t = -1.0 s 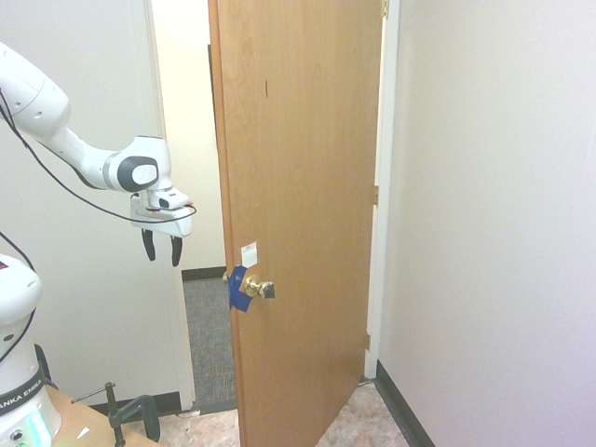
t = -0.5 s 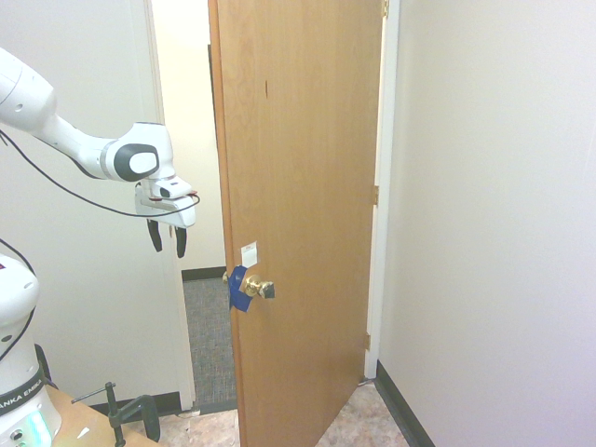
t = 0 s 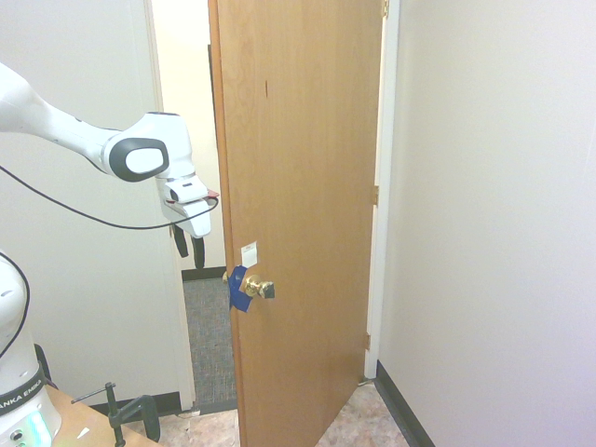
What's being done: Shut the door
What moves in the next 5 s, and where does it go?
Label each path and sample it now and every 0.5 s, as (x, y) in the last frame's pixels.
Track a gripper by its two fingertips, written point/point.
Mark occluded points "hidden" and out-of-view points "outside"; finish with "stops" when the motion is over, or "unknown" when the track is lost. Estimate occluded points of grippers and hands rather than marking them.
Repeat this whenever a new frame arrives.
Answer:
wooden door: (300, 209) (300, 209) (300, 209) (294, 207) (285, 204) (276, 201) (274, 199) (272, 198) (271, 196) (270, 192) (270, 188)
robot gripper: (184, 256)/(199, 268) (206, 271)/(213, 285) (232, 277)/(241, 292) (240, 277)/(251, 291) (236, 274)/(249, 286) (232, 270)/(248, 280) (230, 248)/(246, 257) (229, 227)/(244, 233) (225, 207)/(241, 211) (211, 194)/(229, 196) (198, 181)/(218, 181)

